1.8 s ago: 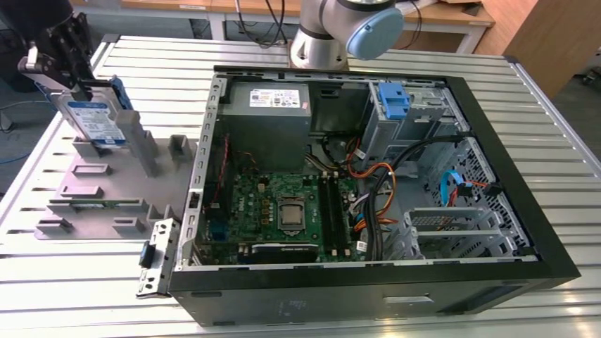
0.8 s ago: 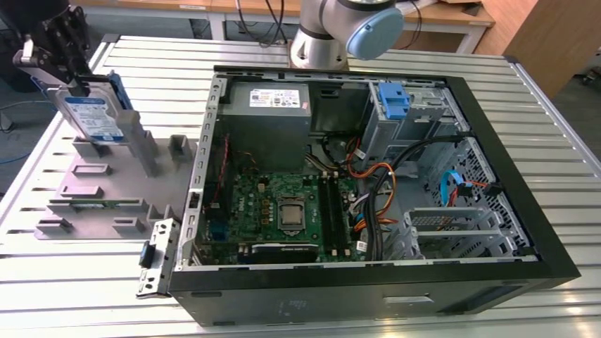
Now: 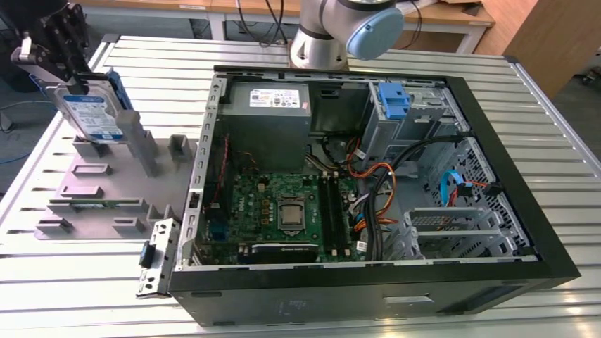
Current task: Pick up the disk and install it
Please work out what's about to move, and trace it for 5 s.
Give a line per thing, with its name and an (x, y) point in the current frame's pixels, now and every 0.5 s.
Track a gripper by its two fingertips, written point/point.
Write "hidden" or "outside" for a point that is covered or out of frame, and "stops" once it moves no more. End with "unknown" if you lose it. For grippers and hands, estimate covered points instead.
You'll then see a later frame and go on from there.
hard disk in blue caddy: (93, 110) (92, 109) (91, 108) (91, 107) (90, 106) (89, 103) (87, 100) (86, 97) (85, 94) stops
black robot gripper: (79, 93)/(84, 86) (78, 92)/(83, 85) (77, 91)/(82, 84) (77, 89)/(81, 83) (76, 88)/(81, 82) (74, 84)/(78, 78) (71, 81)/(76, 74) (69, 77)/(74, 71) (68, 74)/(72, 67) (66, 70)/(70, 64) (64, 69)/(69, 62)

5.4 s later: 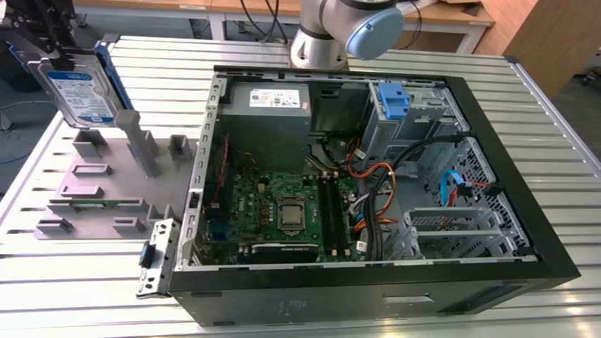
hard disk in blue caddy: (83, 89) (82, 88) (81, 87) (81, 86) (80, 84) (79, 83) stops
black robot gripper: (64, 69)/(69, 62) (63, 67)/(68, 61) (62, 66)/(67, 59) (61, 64)/(66, 58) (60, 63)/(65, 56) (59, 61)/(64, 54) (58, 60)/(63, 54) (58, 59)/(63, 53) stops

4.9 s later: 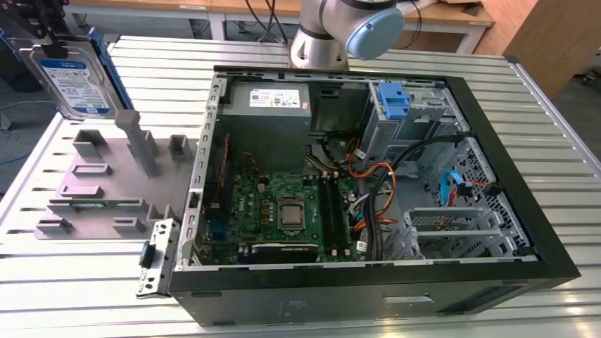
hard disk in blue caddy: (77, 79) (76, 78) (76, 77) (75, 75) (75, 74) (74, 73) (73, 71) (72, 69) (71, 68) (71, 65) (68, 62)
black robot gripper: (56, 56)/(61, 50) (56, 55)/(60, 49) (55, 54)/(60, 47) (54, 52)/(58, 45) (53, 51)/(58, 44) (52, 49)/(57, 43) (52, 48)/(56, 41) (49, 45)/(54, 39) (48, 43)/(53, 37) (46, 41)/(51, 34) (44, 37)/(49, 30)

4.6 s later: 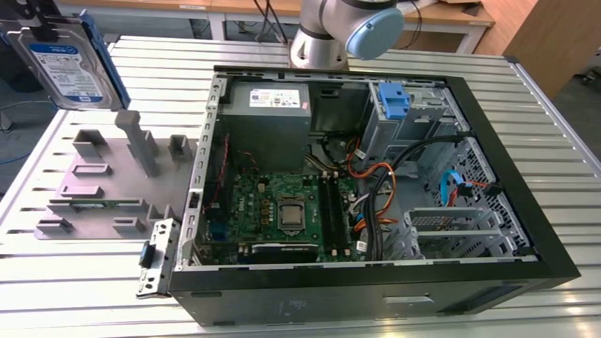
hard disk in blue caddy: (70, 65) (68, 61) (66, 57) (64, 54) (62, 50) (60, 46) (57, 41) (55, 36) (52, 31) (50, 27) (48, 22)
black robot gripper: (46, 40)/(51, 34) (43, 36)/(48, 29) (40, 31)/(45, 24) (38, 26)/(42, 20) (35, 22)/(40, 16) (32, 18)/(37, 11) (29, 12)/(34, 6) outside outside outside outside

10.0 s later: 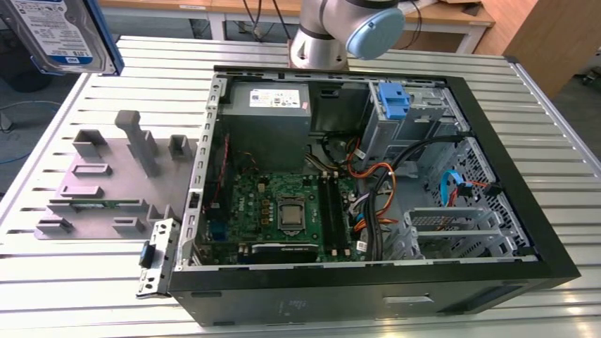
hard disk in blue caddy: (55, 15) (57, 15) (59, 15) (62, 14) (65, 14) (69, 13) (72, 12) (75, 12) (84, 11) (93, 11) (102, 12)

